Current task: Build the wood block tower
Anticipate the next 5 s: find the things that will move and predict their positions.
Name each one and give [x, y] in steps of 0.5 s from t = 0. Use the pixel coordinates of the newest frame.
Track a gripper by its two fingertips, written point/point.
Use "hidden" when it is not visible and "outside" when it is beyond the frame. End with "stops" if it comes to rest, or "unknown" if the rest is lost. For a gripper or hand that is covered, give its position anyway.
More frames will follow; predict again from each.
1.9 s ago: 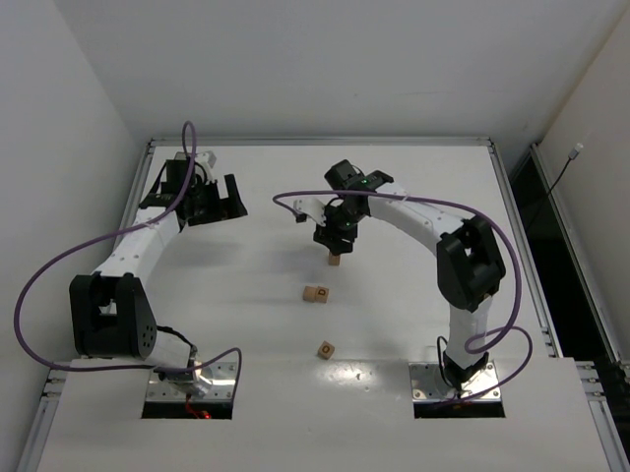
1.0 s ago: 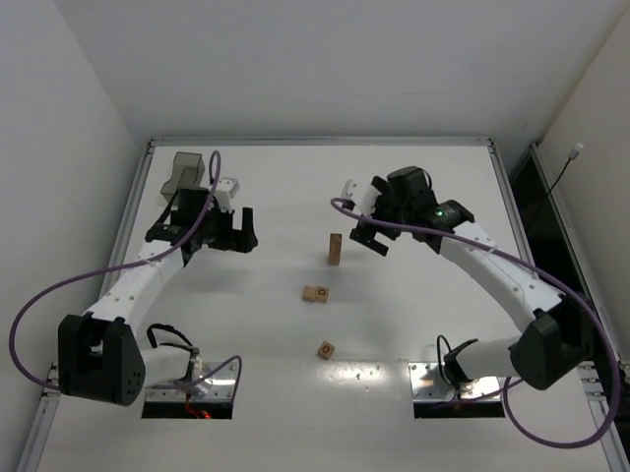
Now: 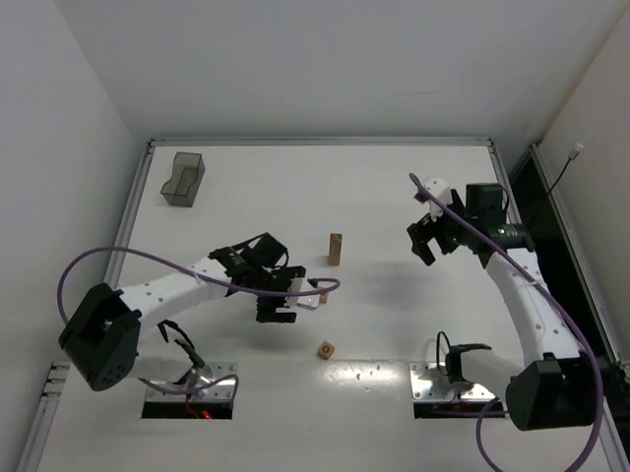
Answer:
plain wooden cube: hidden [309, 293] [309, 293] [310, 294] [313, 295] [319, 280] [331, 237] [331, 239] [329, 245] [334, 242] [337, 239]
robot's left gripper: [292, 296]/[286, 321] [309, 289]/[301, 305] [313, 290]/[306, 305] [316, 295]/[313, 303] [316, 299]/[314, 305] [330, 277]/[330, 284] [333, 228]/[335, 233] [338, 234]/[341, 239] [335, 242]/[335, 248] [342, 241]/[341, 247] [345, 235]/[345, 241]
robot's right gripper: [412, 249]/[436, 226] [409, 259]/[430, 239] [410, 262]/[430, 243] [409, 264]/[428, 244] [411, 263]/[429, 245] [410, 258]/[428, 240] [409, 254]/[427, 236] stops

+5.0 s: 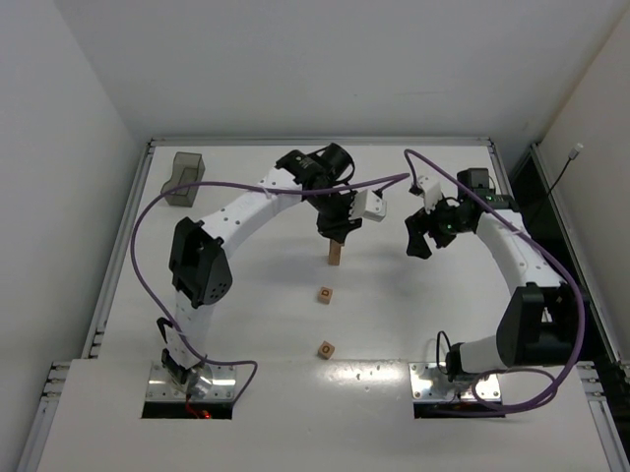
robot's left gripper: [346, 235]/[345, 241] [342, 231]/[341, 237] [342, 231]/[341, 237] [342, 233]/[341, 239] [342, 231]/[341, 238] [343, 227]/[342, 240] [338, 219]/[340, 249] [273, 195]/[295, 216] [225, 213]/[256, 217] stops
robot's right gripper: [407, 252]/[425, 236] [406, 252]/[426, 235] [407, 250]/[428, 233] [408, 249]/[429, 233] [408, 249]/[429, 233] [408, 249]/[428, 233] [407, 249]/[428, 233] [399, 250]/[417, 228] [342, 309]/[341, 286] [321, 297]/[327, 276] [322, 301]/[328, 284]

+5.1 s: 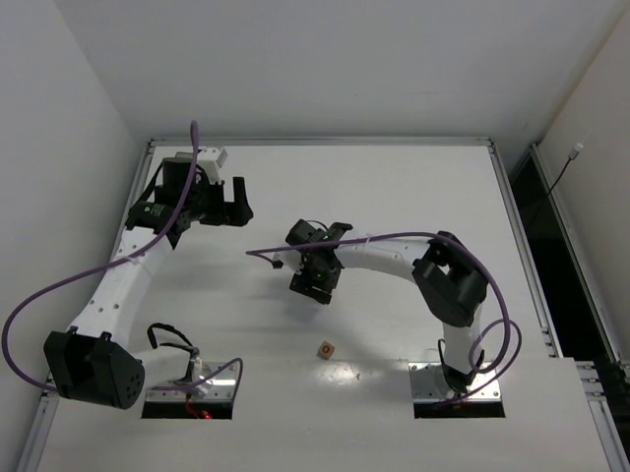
wooden letter cube: hidden hidden [325, 295] [328, 258] [342, 227] [341, 222] [336, 222] stops
robot's left gripper: [221, 211]/[253, 214] [222, 210]/[254, 213] [227, 215]/[257, 219] [237, 223]/[264, 230] [240, 220]/[266, 228] stops
robot's right gripper: [322, 302]/[328, 285] [322, 303]/[326, 293] [323, 299]/[324, 294] [329, 266]/[328, 260] [344, 220]/[345, 214] [342, 224]/[342, 218] [337, 224]/[337, 217] [336, 226]/[336, 220] stops

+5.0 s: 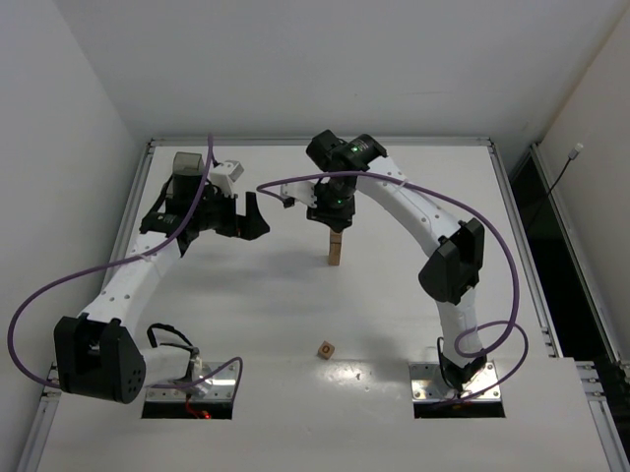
robot's left gripper: [245, 222]/[270, 228] [245, 221]/[270, 228] [245, 221]/[270, 228] [245, 221]/[270, 228] [245, 222]/[270, 228] [245, 221]/[270, 228] [245, 221]/[270, 228] [245, 221]/[270, 228] [245, 222]/[270, 228] [245, 222]/[271, 228] [249, 239]/[273, 254]
robot's right gripper: [336, 229]/[336, 223] [337, 230]/[337, 225] [336, 231]/[336, 225] [335, 236]/[335, 222] [335, 239]/[335, 216] [334, 236]/[335, 212] [334, 235]/[336, 211] [333, 232]/[335, 211] [333, 232]/[335, 209] [331, 234]/[333, 205] [366, 224]/[375, 191]

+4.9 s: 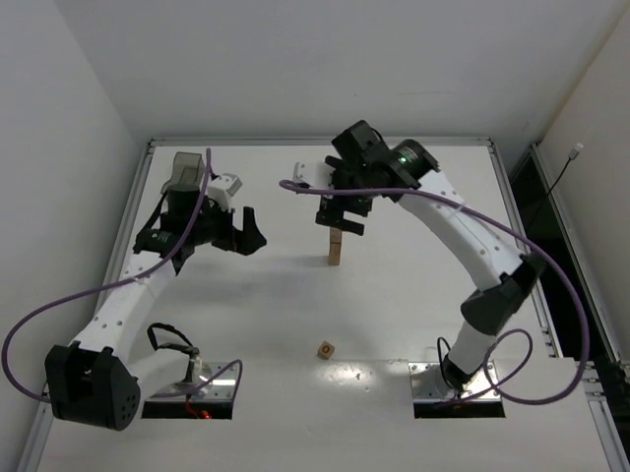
wooden cube marked O: [326, 350] [326, 350] hidden hidden hidden hidden hidden [336, 338] [359, 297] [353, 233] [341, 223]
robot's left gripper: [241, 232]/[267, 241] [292, 284]/[297, 318] [313, 339]/[306, 357] [332, 336]/[322, 352] [333, 344]/[322, 357] [330, 343]/[320, 356] [329, 346]/[324, 353] [333, 343]/[330, 350] [357, 296]/[359, 304] [350, 233]/[357, 237] [336, 219]/[343, 220]
robot's right gripper: [342, 227]/[346, 194] [426, 225]/[451, 203] [450, 225]/[482, 214] [448, 227]/[478, 218] [448, 229]/[477, 221] [449, 229]/[478, 222] [450, 230]/[479, 223] [447, 230]/[474, 223] [440, 221]/[466, 214] [439, 211]/[463, 203] [435, 210]/[459, 203]

